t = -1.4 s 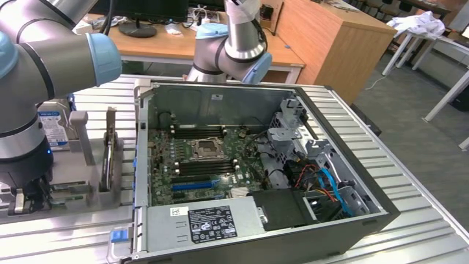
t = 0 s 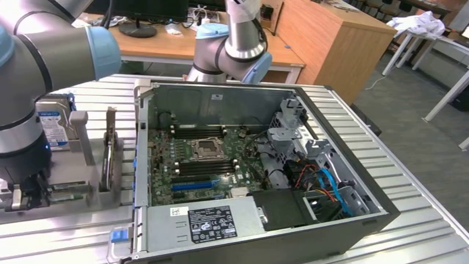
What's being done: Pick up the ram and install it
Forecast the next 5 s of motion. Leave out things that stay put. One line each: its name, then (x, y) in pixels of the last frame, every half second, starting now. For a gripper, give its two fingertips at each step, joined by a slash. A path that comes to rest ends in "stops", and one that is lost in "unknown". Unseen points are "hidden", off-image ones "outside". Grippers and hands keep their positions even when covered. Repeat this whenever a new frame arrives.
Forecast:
green RAM stick: (37, 201) (35, 196) (32, 191) (29, 186) (26, 180) (23, 173) (19, 165) (15, 158) (12, 151) (10, 144) (7, 139)
black two-finger gripper: (34, 204)/(37, 199) (32, 199)/(34, 194) (29, 193)/(31, 188) (26, 188)/(29, 183) (23, 183)/(26, 177) (20, 176)/(22, 171) (17, 169)/(19, 164) (14, 161)/(16, 156) (11, 155)/(13, 149) (8, 149)/(10, 144) (6, 143)/(8, 138)

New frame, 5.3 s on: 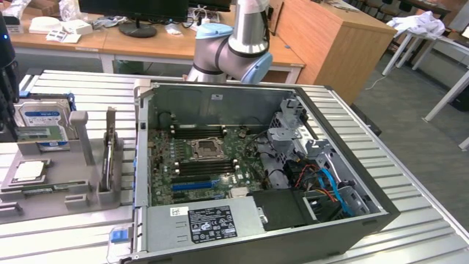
green RAM stick: (5, 135) (6, 135) (13, 135) (21, 135) (28, 135) (36, 135) (45, 135) (54, 135) (64, 135) (73, 135) (85, 135)
black two-finger gripper: (4, 139)/(7, 134) (6, 139)/(8, 134) (12, 139)/(14, 134) (21, 139)/(23, 134) (30, 139)/(32, 134) (40, 139)/(42, 134) (49, 139)/(51, 134) (59, 139)/(61, 134) (69, 139)/(71, 134) (79, 139)/(81, 134) (91, 139)/(92, 134)

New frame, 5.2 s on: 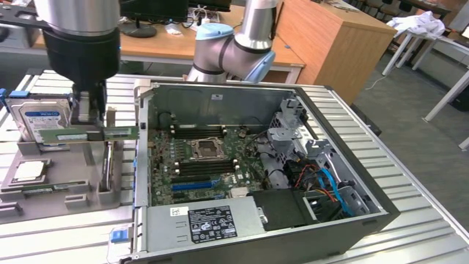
green RAM stick: (89, 135) (99, 135) (109, 135) (119, 135) (129, 135) (139, 135) (149, 136) (158, 136) (168, 136) (177, 136) (186, 136)
black two-finger gripper: (95, 139)/(97, 134) (104, 139)/(106, 134) (115, 139)/(116, 134) (125, 139)/(126, 134) (135, 139)/(136, 134) (145, 139)/(146, 134) (155, 139)/(156, 134) (164, 139)/(165, 134) (174, 140)/(174, 135) (183, 140)/(184, 135) (192, 140)/(192, 135)

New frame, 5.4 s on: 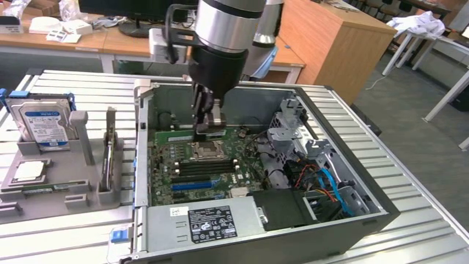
green RAM stick: (193, 136) (203, 136) (212, 136) (220, 136) (223, 136) (222, 131) (222, 128) (221, 126) (220, 123) (219, 120) (218, 117)
black two-finger gripper: (199, 140)/(199, 135) (208, 140)/(208, 135) (217, 140)/(217, 135) (225, 140)/(225, 135) (228, 140)/(228, 135) (227, 135)/(227, 130) (226, 132)/(226, 127) (226, 131)/(226, 126) (225, 128)/(225, 122) (223, 124)/(223, 119) (222, 121)/(222, 116)

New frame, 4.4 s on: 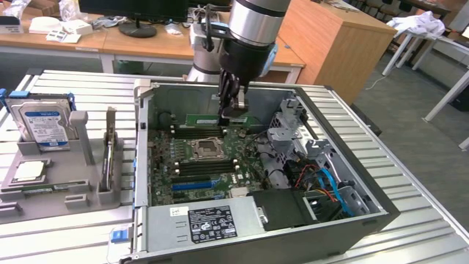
green RAM stick: (219, 120) (218, 117) (217, 114) (217, 114) (217, 114) (217, 114) (216, 116) (215, 119) (214, 122) (214, 125) (213, 128)
black two-finger gripper: (224, 125)/(224, 120) (222, 122)/(222, 117) (221, 119)/(221, 114) (221, 118)/(221, 113) (221, 118)/(221, 113) (221, 118)/(221, 113) (220, 120)/(220, 115) (219, 123)/(219, 118) (219, 126)/(219, 121) (218, 129)/(218, 124) (217, 132)/(217, 128)

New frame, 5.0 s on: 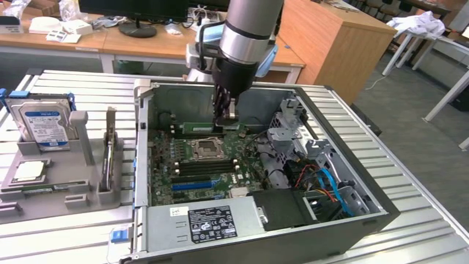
green RAM stick: (213, 128) (211, 131) (211, 134) (210, 137) (210, 140) (209, 143) (208, 146) (208, 149) (208, 151) (207, 154) (207, 156)
black two-finger gripper: (217, 132)/(217, 128) (216, 135)/(216, 131) (216, 138)/(216, 134) (215, 141)/(215, 136) (215, 144)/(215, 139) (214, 147)/(214, 142) (213, 150)/(213, 145) (213, 152)/(213, 148) (212, 155)/(212, 150) (212, 157)/(212, 153) (211, 159)/(211, 155)

